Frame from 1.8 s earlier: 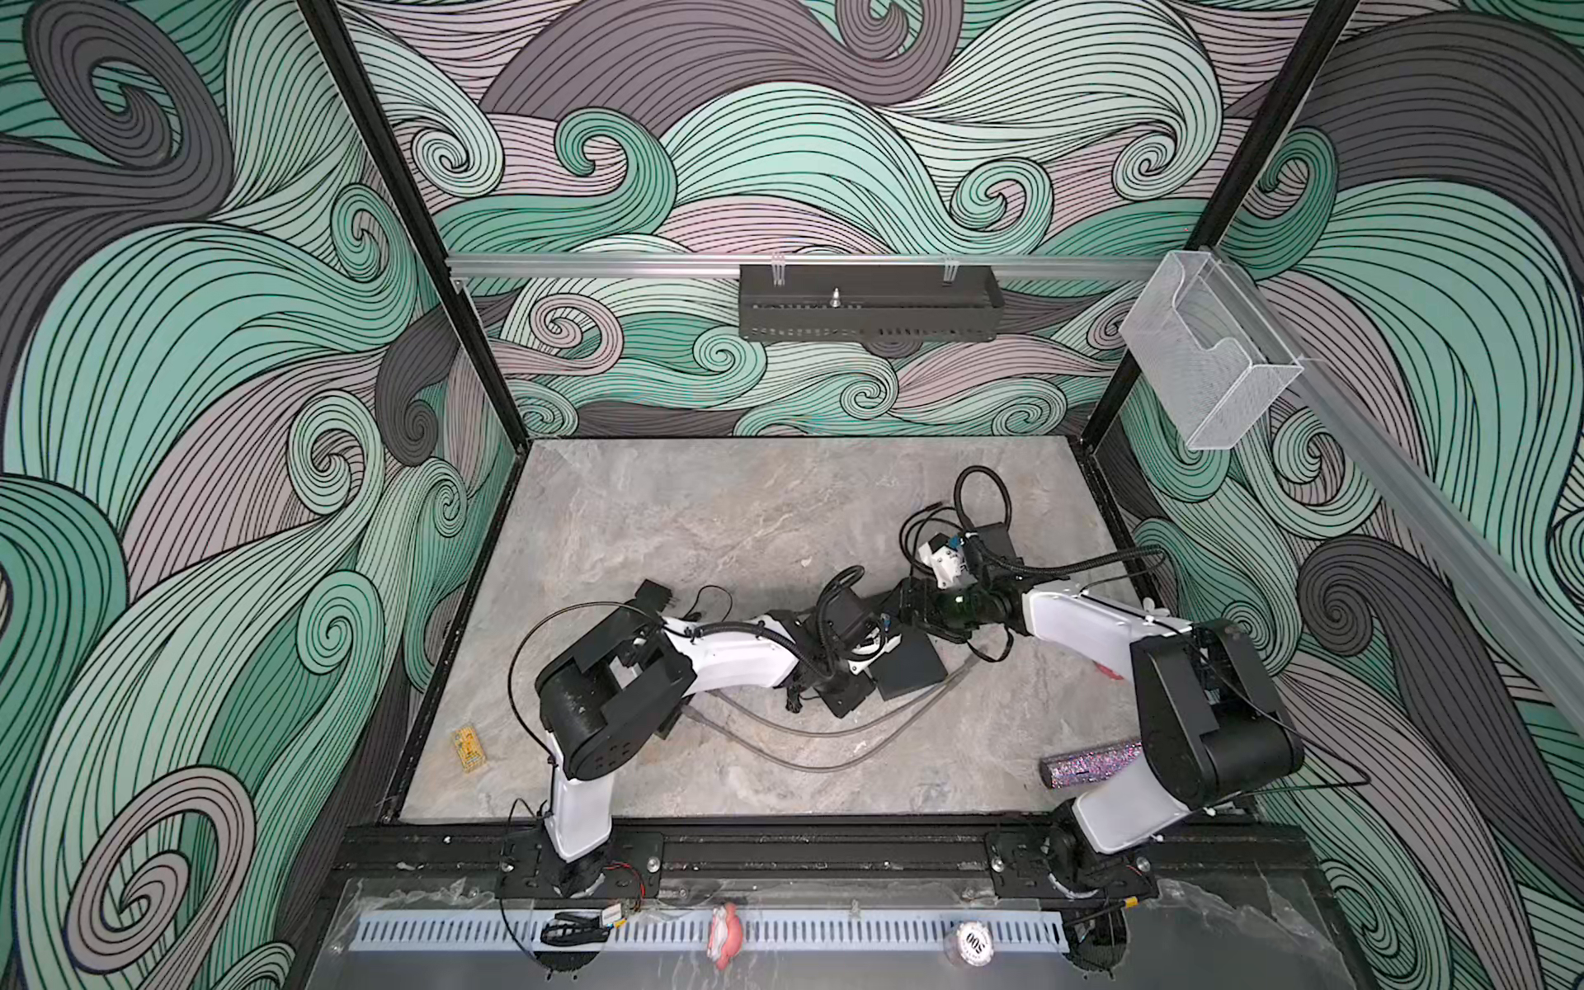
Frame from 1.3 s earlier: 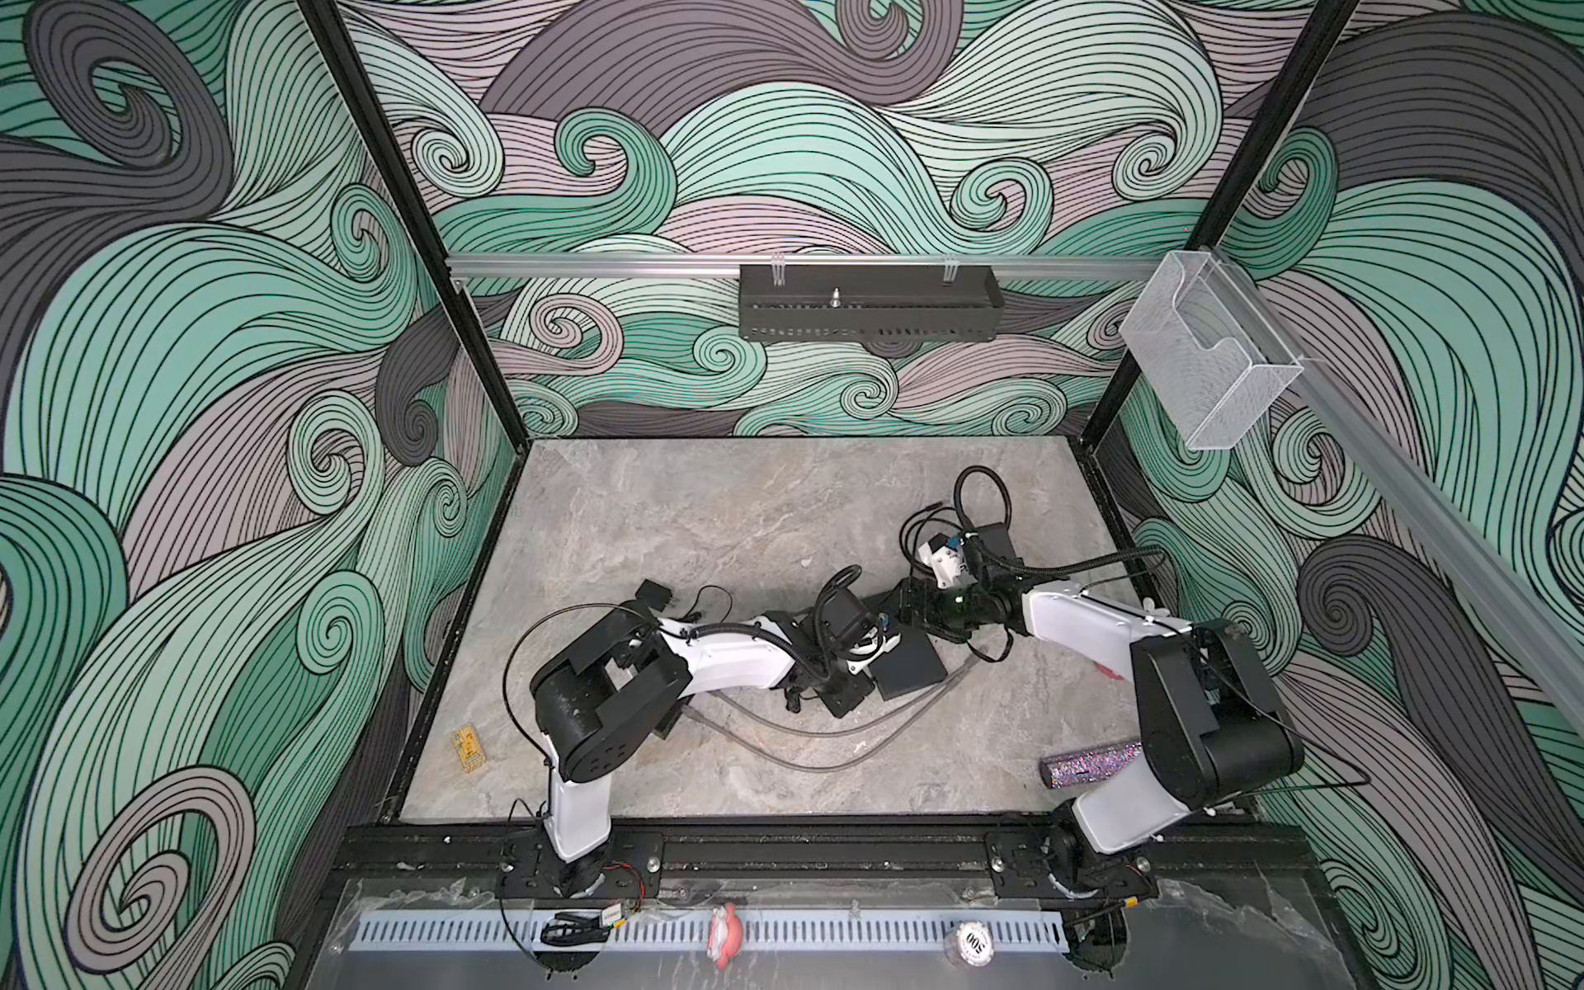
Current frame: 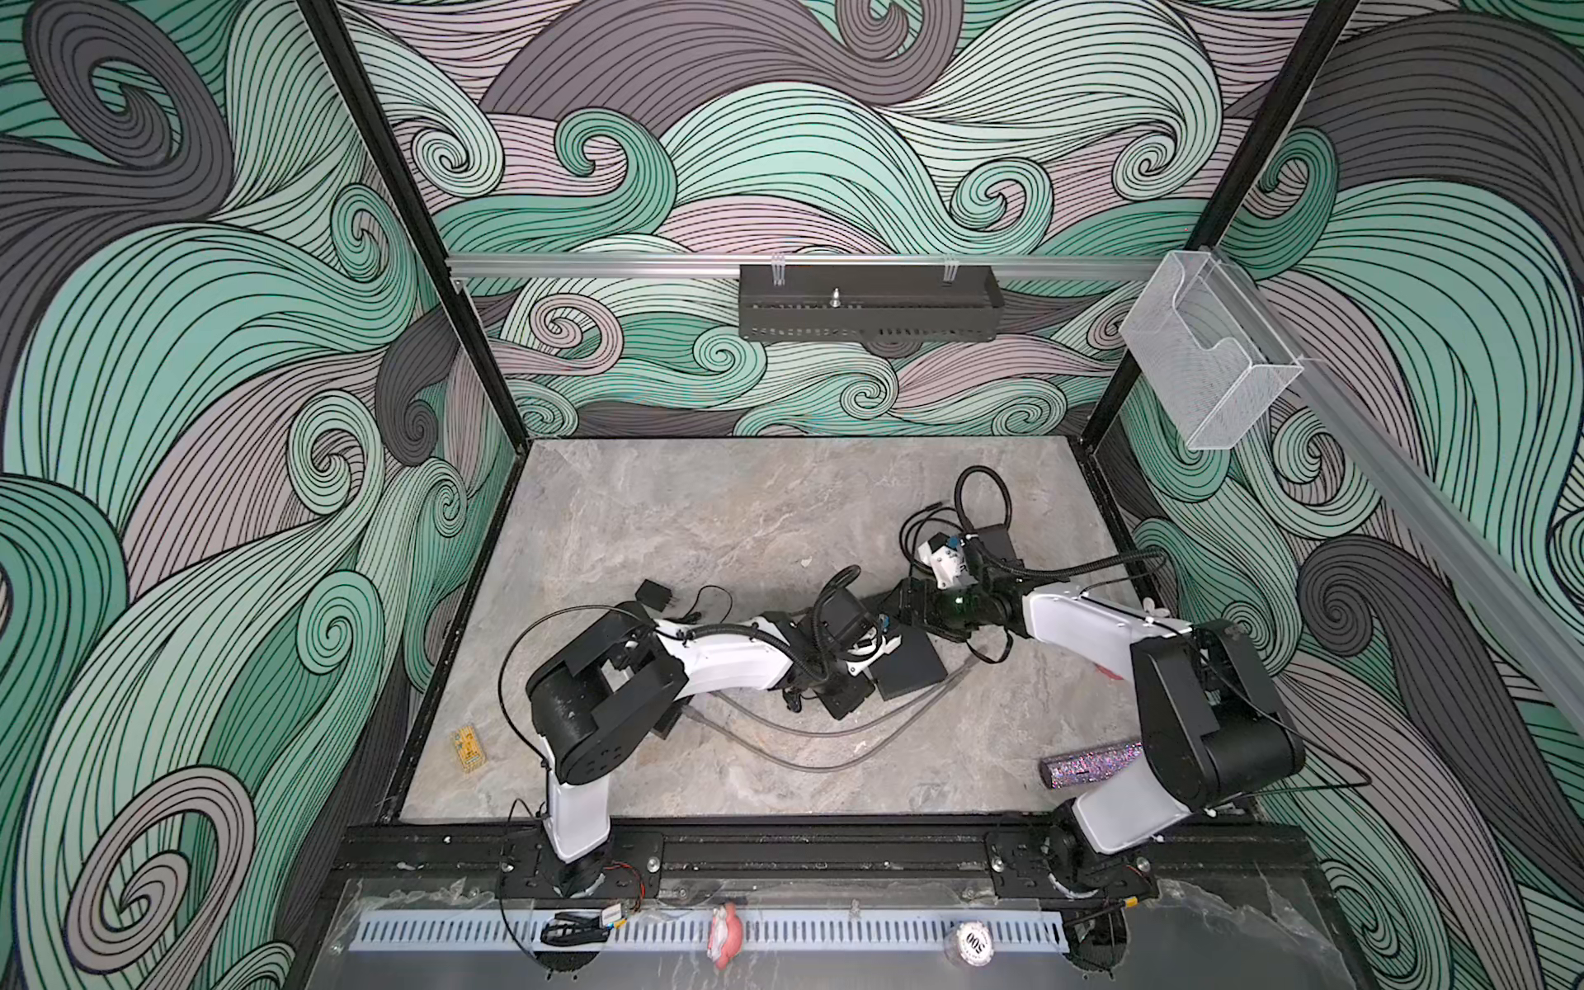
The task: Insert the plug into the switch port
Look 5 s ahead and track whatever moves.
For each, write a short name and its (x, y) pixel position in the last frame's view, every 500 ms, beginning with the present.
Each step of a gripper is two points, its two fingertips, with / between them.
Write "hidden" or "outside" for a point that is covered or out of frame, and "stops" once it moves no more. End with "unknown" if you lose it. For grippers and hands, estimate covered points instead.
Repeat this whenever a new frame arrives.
robot's right gripper: (880, 611)/(915, 624) (895, 632)/(935, 646) (895, 637)/(934, 650) stops

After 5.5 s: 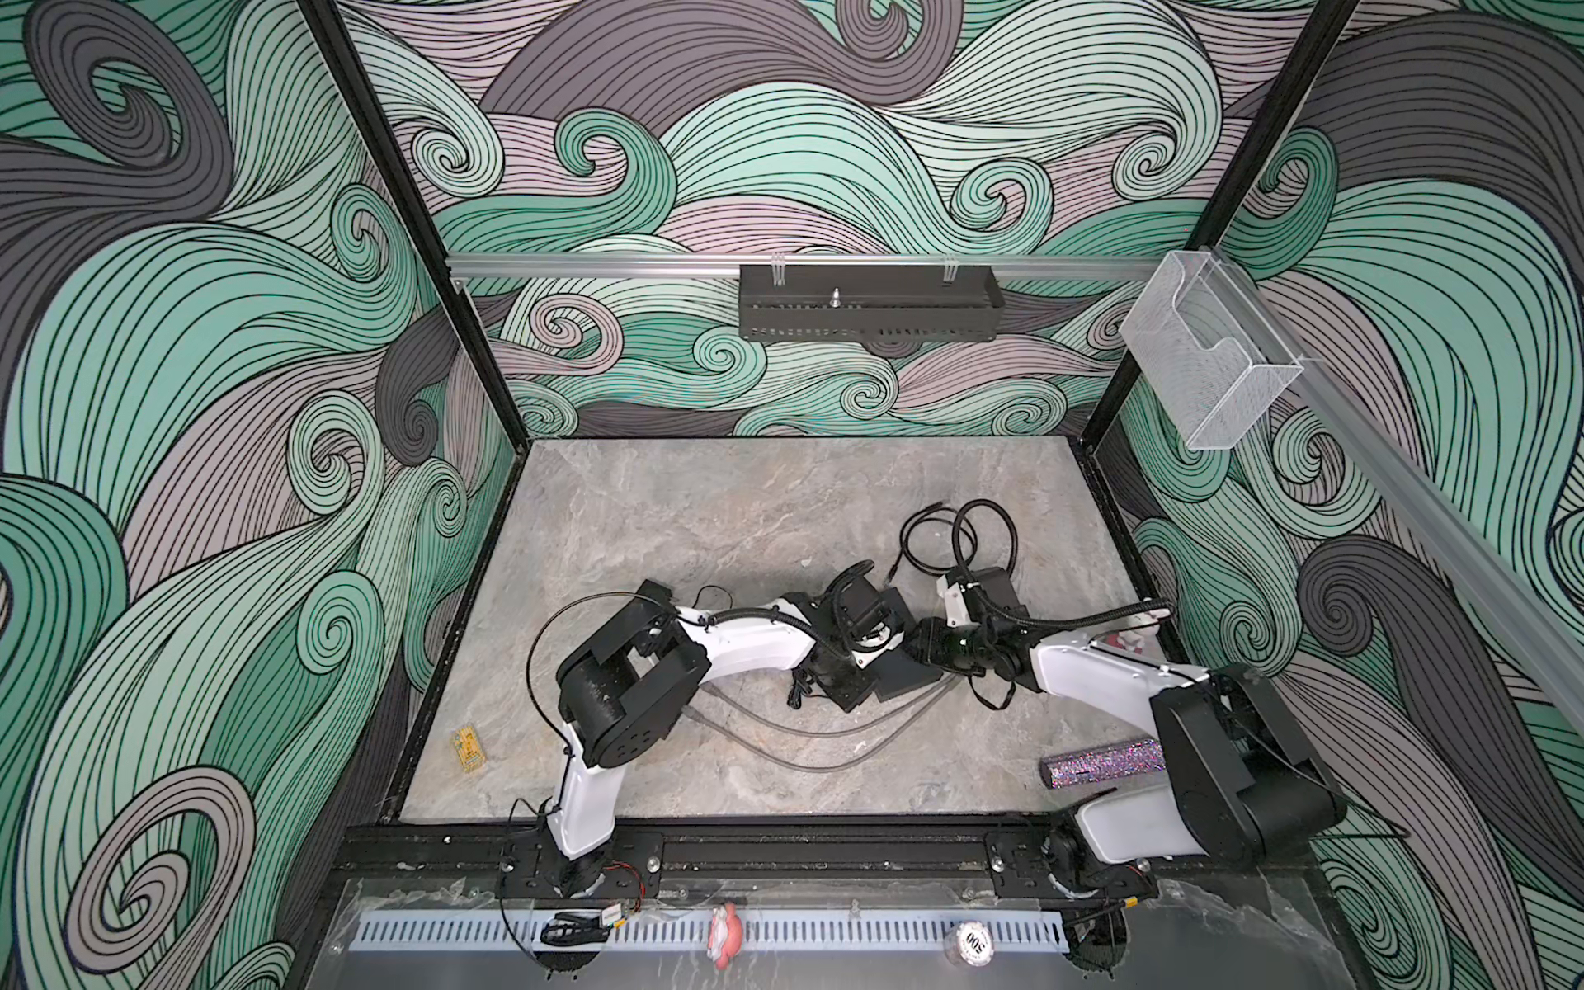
dark grey network switch: (896, 643) (896, 643) (895, 648) (893, 656) (891, 658) (889, 648) (877, 650) (860, 643) (827, 614) stops
black power adapter: hidden hidden hidden (758, 656) (760, 658) (748, 648) (731, 638) (728, 630) stops
robot's left gripper: (859, 694)/(860, 696) (861, 696)/(861, 697) (861, 697)/(862, 698) (868, 703)/(869, 704) (864, 705)/(866, 706) (852, 695)/(853, 696) (817, 572)/(849, 584) (780, 600)/(806, 605) (721, 628)/(751, 637) (715, 650)/(742, 647) (713, 598)/(732, 595)
robot's right gripper: (901, 647)/(922, 653) (902, 647)/(922, 653) (907, 647)/(923, 651) (906, 646)/(921, 650) (905, 648)/(920, 651) (901, 652)/(918, 655) (879, 683)/(910, 689) (864, 680)/(891, 689) (801, 648)/(825, 660) (843, 633)/(870, 639) (888, 643)/(916, 647)

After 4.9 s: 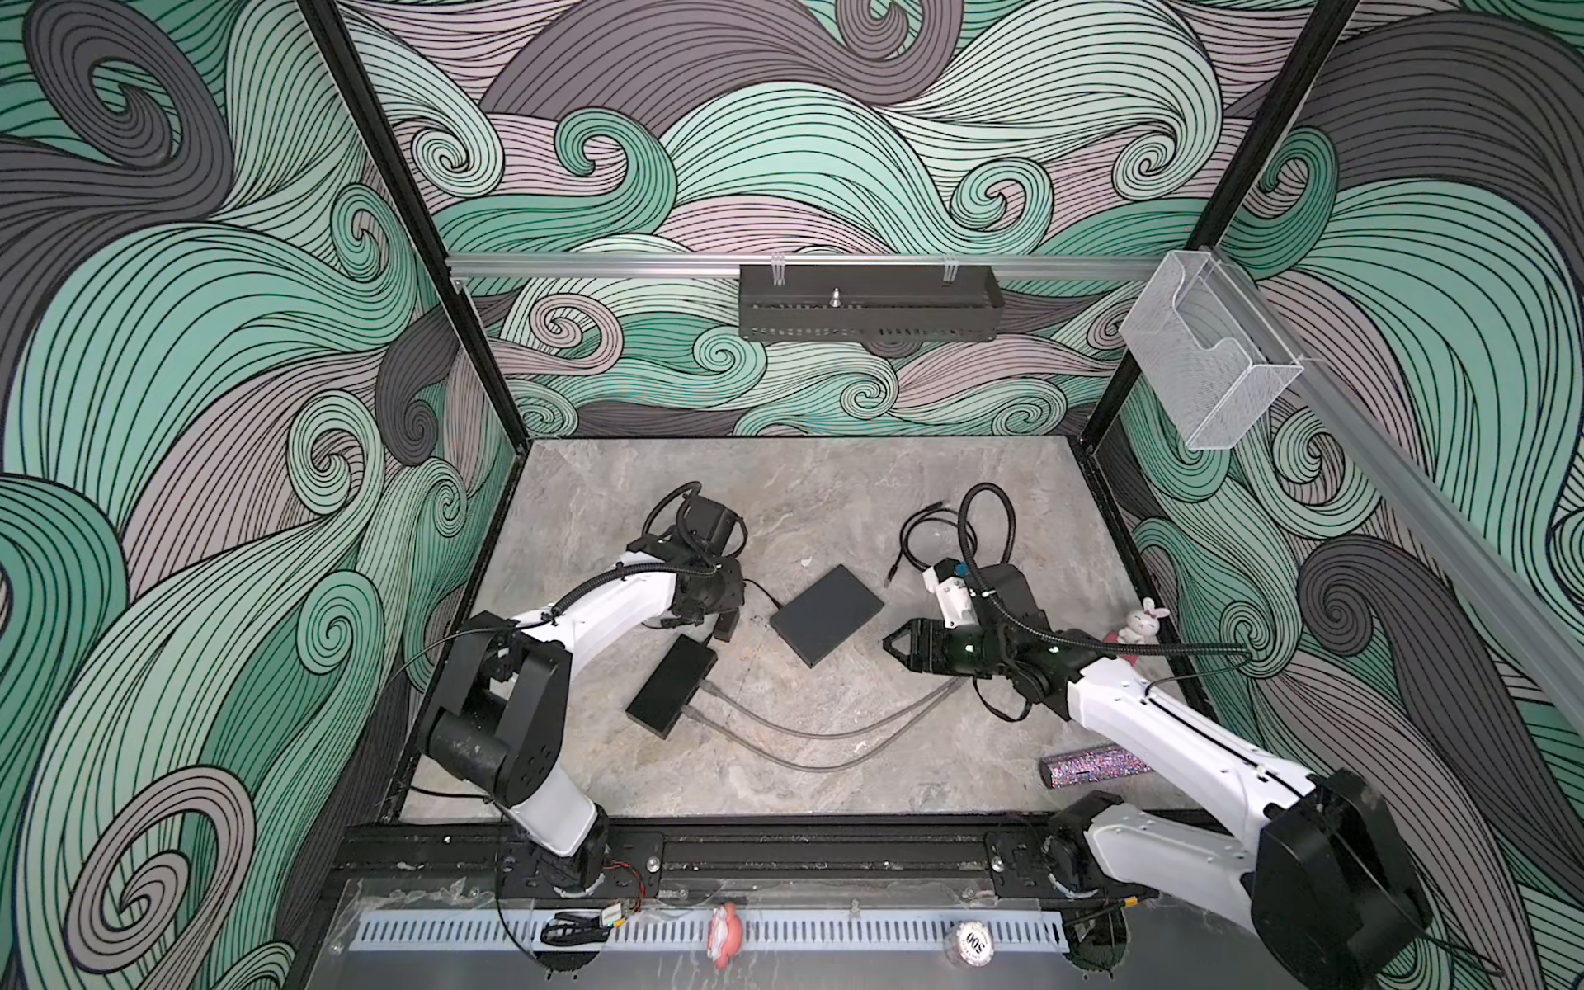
black power adapter: (725, 621) (723, 619) (731, 595) (737, 574) (720, 570) (703, 562) (688, 554) stops
robot's left gripper: (716, 599)/(730, 596) (712, 613)/(731, 611) (729, 584)/(731, 583) (749, 545)/(750, 546) (730, 568)/(731, 569) (683, 493)/(708, 537) (712, 468)/(766, 476) (745, 482)/(788, 473) (721, 477)/(762, 461) (715, 476)/(755, 459) (761, 492)/(803, 498)
robot's right gripper: (885, 644)/(913, 648) (896, 652)/(925, 656) (903, 658)/(931, 661) (908, 661)/(935, 664) (912, 673)/(940, 676) (912, 678)/(941, 681) (917, 604)/(949, 615) (886, 551)/(911, 559) (887, 561)/(906, 566) (897, 562)/(900, 563) (931, 563)/(934, 564)

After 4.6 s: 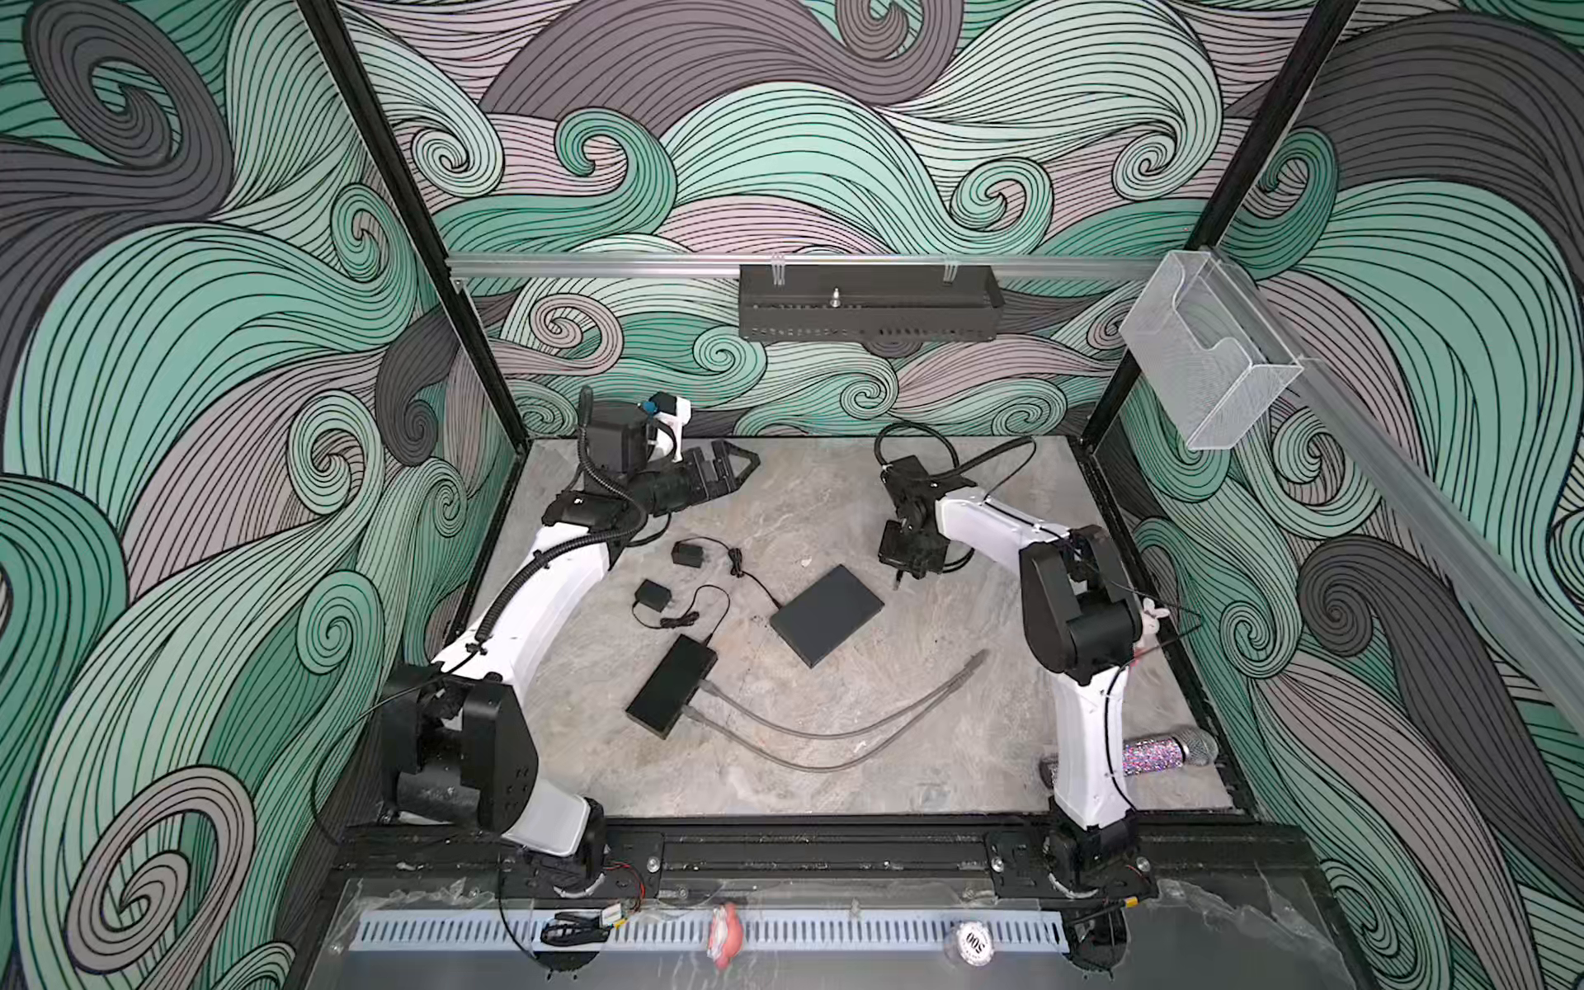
coiled black network cable: (936, 542) (949, 551) (977, 566) (981, 568) (969, 574) stops
robot's left gripper: (714, 475)/(755, 459) (790, 502)/(831, 518) (878, 583)/(911, 615) (891, 586)/(918, 607) (904, 593)/(933, 614) (902, 608)/(929, 626) (909, 610)/(924, 620) stops
robot's right gripper: (902, 565)/(905, 566) (940, 571)/(942, 572) (967, 580)/(969, 581) (965, 568)/(967, 569) (945, 578)/(946, 579) (936, 578)/(938, 579) (925, 582)/(926, 583) stops

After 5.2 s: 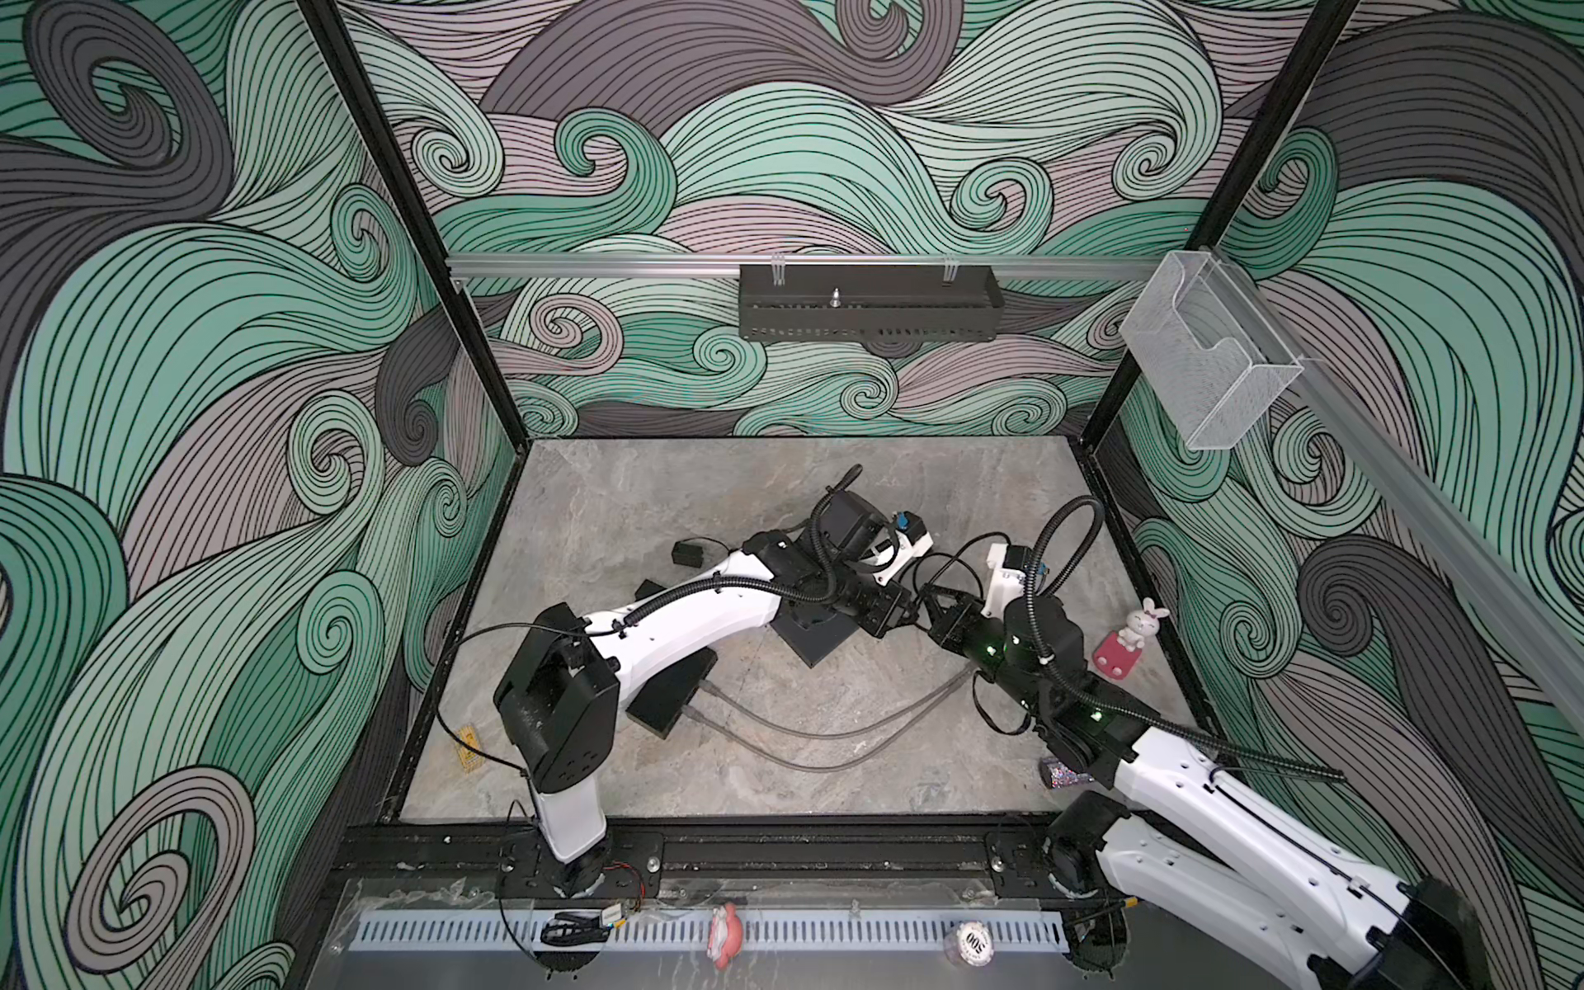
coiled black network cable: (958, 579) (945, 581) (929, 616) (914, 707) (913, 734) (911, 739) (913, 733) stops
robot's left gripper: (908, 614)/(912, 617) (888, 597)/(892, 601) (838, 626)/(839, 632) (820, 694)/(818, 701) (823, 700)/(821, 706) (822, 706)/(820, 712) (822, 705)/(820, 711) (824, 700)/(822, 706) (824, 700)/(822, 706) (833, 677)/(824, 718) (837, 589)/(845, 645)
robot's right gripper: (924, 589)/(925, 589) (920, 604)/(938, 605) (919, 664)/(934, 648) (904, 693)/(913, 668) (882, 707)/(889, 678) (854, 705)/(860, 679) (876, 725)/(882, 703) (878, 728)/(881, 717) (880, 728)/(883, 716) (882, 722)/(882, 720) (901, 710)/(902, 708)

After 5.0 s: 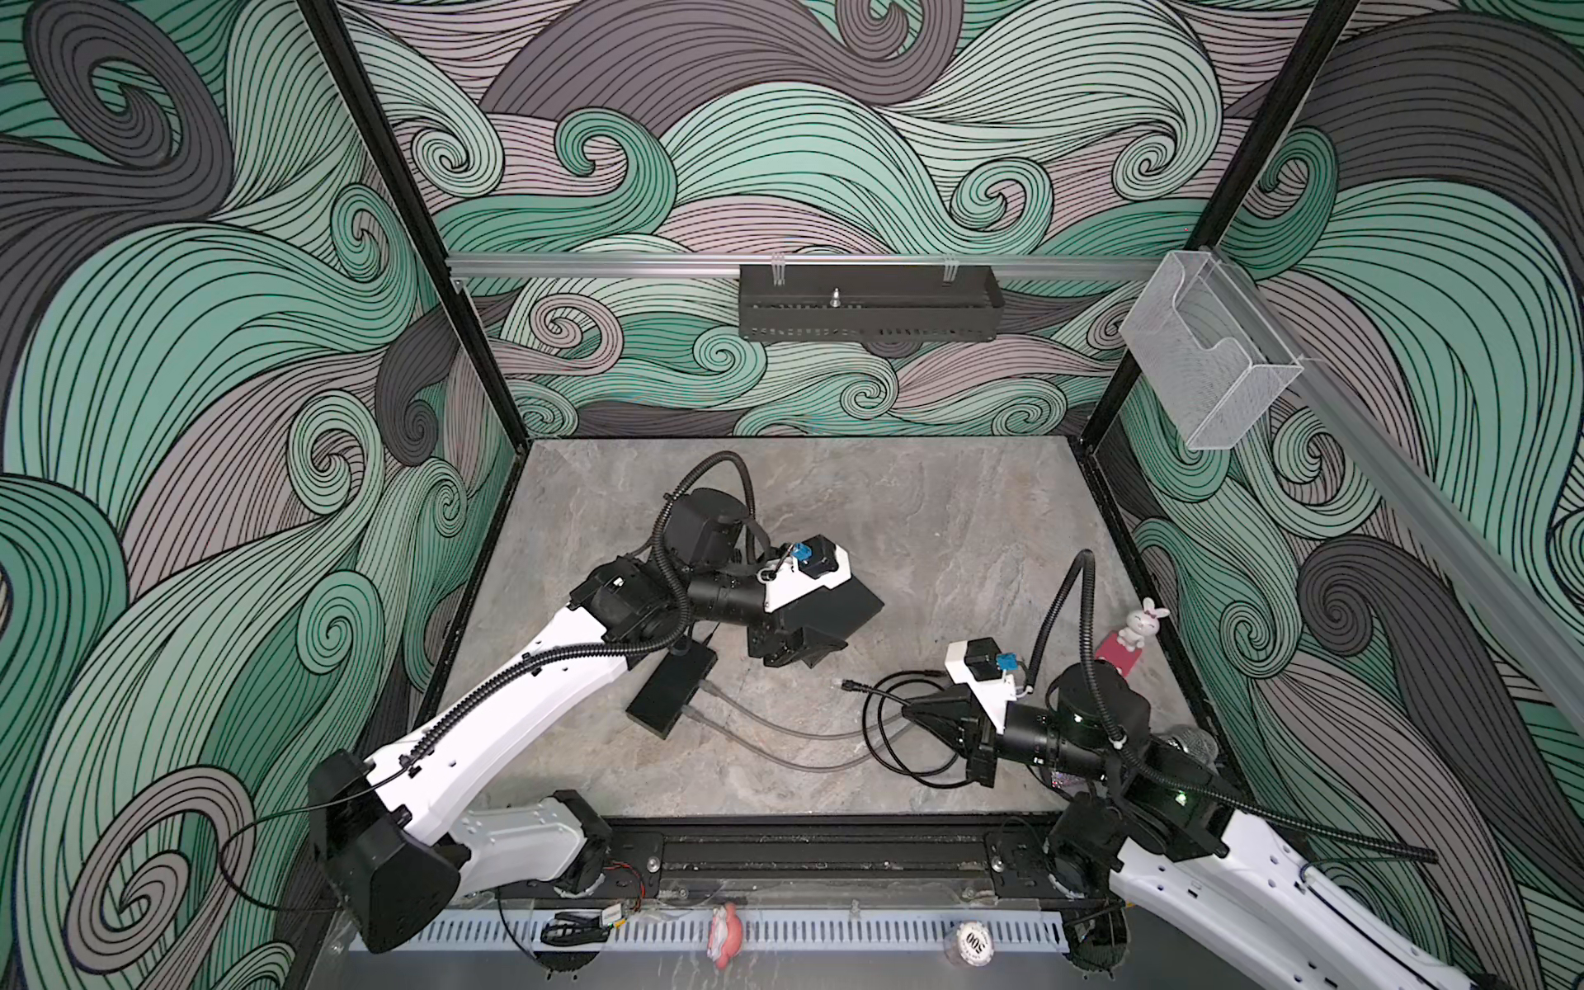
robot's left gripper: (837, 589)/(845, 645) (850, 596)/(852, 643) (850, 600)/(851, 639) (851, 612)/(851, 631) (850, 620)/(850, 628) (852, 634)/(852, 642) (854, 642)/(853, 649) (855, 646)/(854, 653) (856, 649)/(855, 656) (857, 651)/(855, 659) (842, 587)/(848, 650)
robot's right gripper: (901, 710)/(902, 708) (904, 676)/(905, 675) (910, 664)/(911, 662) (907, 659)/(908, 658) (908, 658)/(909, 657) (900, 681)/(907, 652) (886, 685)/(891, 659) (882, 677)/(886, 652) (874, 677)/(877, 658) (874, 670)/(875, 667) (906, 588)/(908, 585)

